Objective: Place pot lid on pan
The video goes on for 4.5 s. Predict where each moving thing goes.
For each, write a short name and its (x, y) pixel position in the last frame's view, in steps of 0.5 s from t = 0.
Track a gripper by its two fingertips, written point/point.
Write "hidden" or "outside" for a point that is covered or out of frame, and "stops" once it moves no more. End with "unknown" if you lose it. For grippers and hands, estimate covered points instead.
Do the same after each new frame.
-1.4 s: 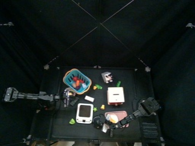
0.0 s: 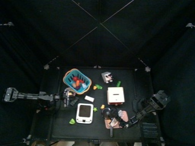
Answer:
black pot lid: (108, 113) (110, 116) (112, 119) stops
robot's right gripper: (106, 116)/(108, 112) (110, 120)/(112, 116) (111, 121)/(114, 117) stops

